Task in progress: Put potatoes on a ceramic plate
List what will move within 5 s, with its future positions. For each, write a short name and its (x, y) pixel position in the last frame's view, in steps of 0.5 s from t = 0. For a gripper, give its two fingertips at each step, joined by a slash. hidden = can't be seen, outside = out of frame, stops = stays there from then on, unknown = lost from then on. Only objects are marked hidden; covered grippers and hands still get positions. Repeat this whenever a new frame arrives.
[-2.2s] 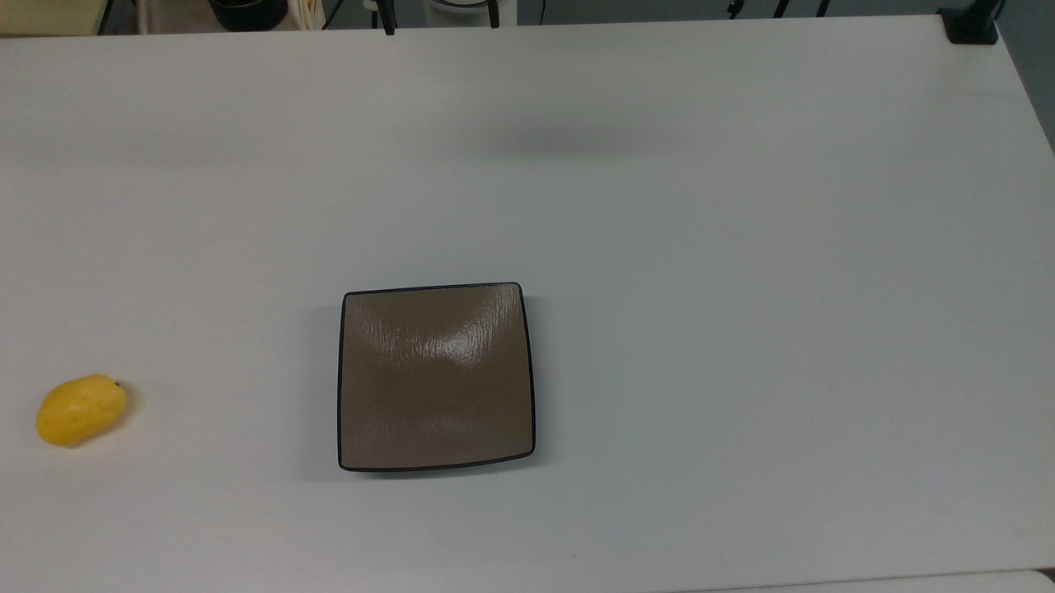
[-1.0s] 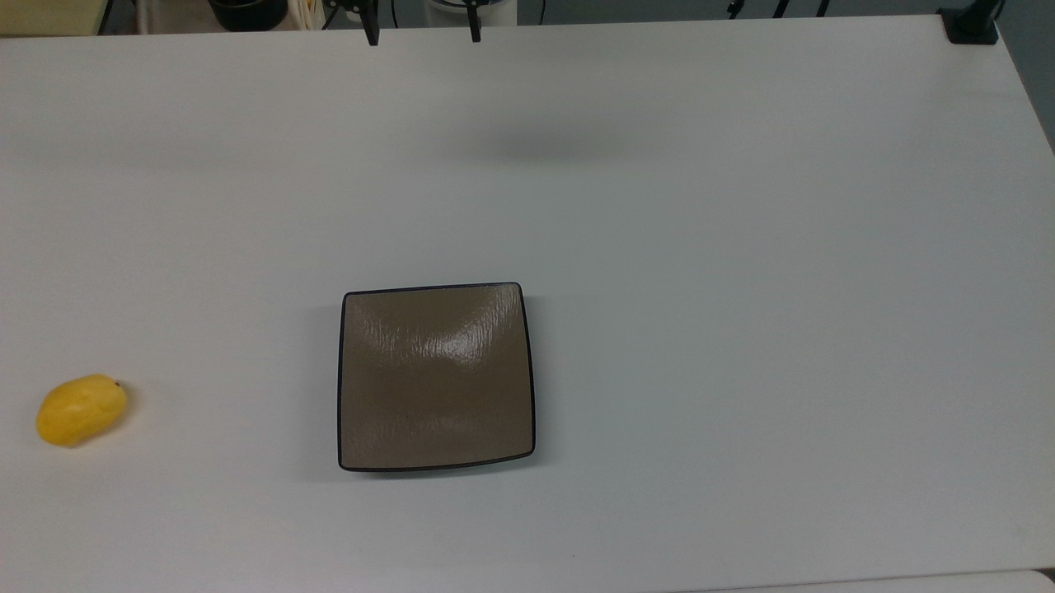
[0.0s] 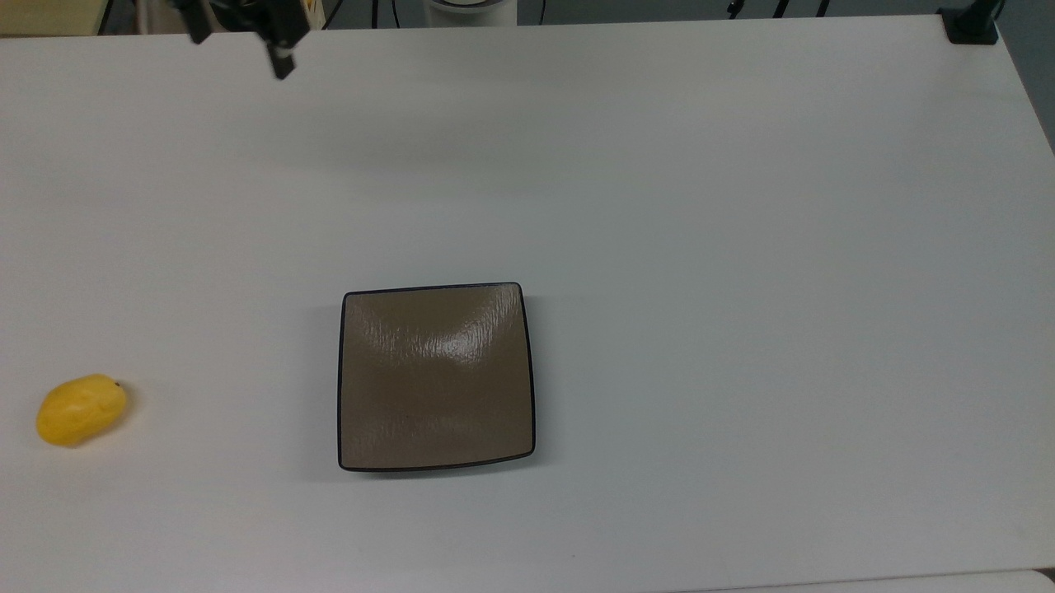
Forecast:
yellow potato: (82, 410) (82, 410) (82, 410) (82, 410) (82, 410) (82, 410) (82, 410) (82, 410) (81, 415) (73, 406) (49, 371)
gripper: (203, 42)/(279, 75) (132, 144)/(195, 188) (82, 242)/(134, 289) (25, 305)/(69, 352) (27, 342)/(68, 389) (44, 365)/(84, 410) (50, 374)/(93, 418) (58, 383)/(102, 425) (62, 396)/(99, 426) (52, 395)/(89, 425) (21, 355)/(64, 387)

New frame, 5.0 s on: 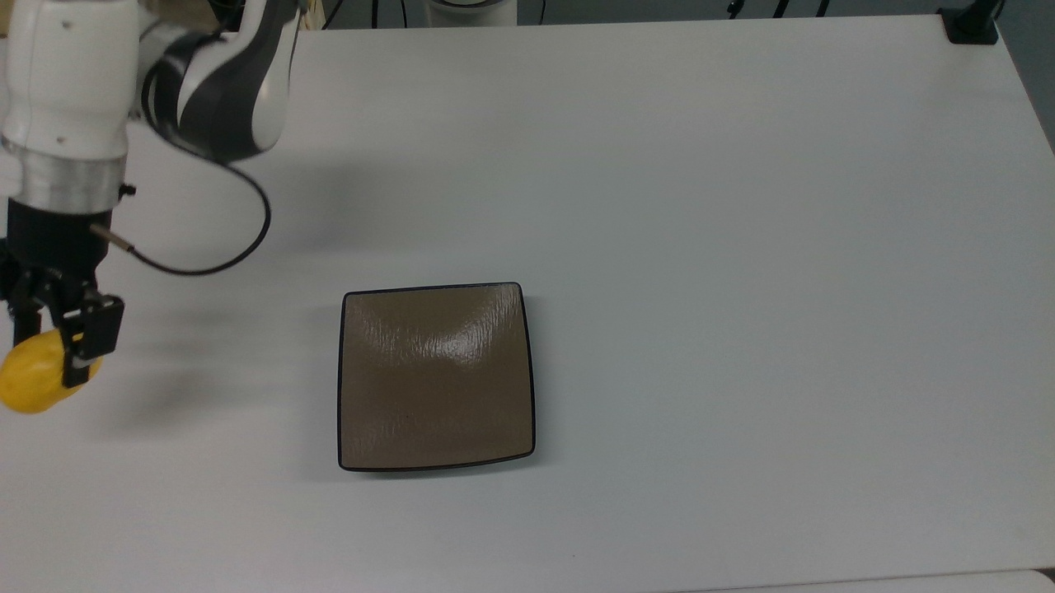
yellow potato: (48, 369) (182, 294) (337, 234) (419, 236) (428, 306) (430, 353) (435, 374) (432, 366) stops
gripper: (24, 352)/(68, 384) (150, 276)/(202, 301) (307, 216)/(370, 227) (401, 227)/(464, 220) (397, 314)/(458, 307) (408, 361)/(466, 354) (409, 375)/(465, 368) (393, 371)/(472, 362) (398, 290)/(483, 275) (374, 91)/(463, 89) outside

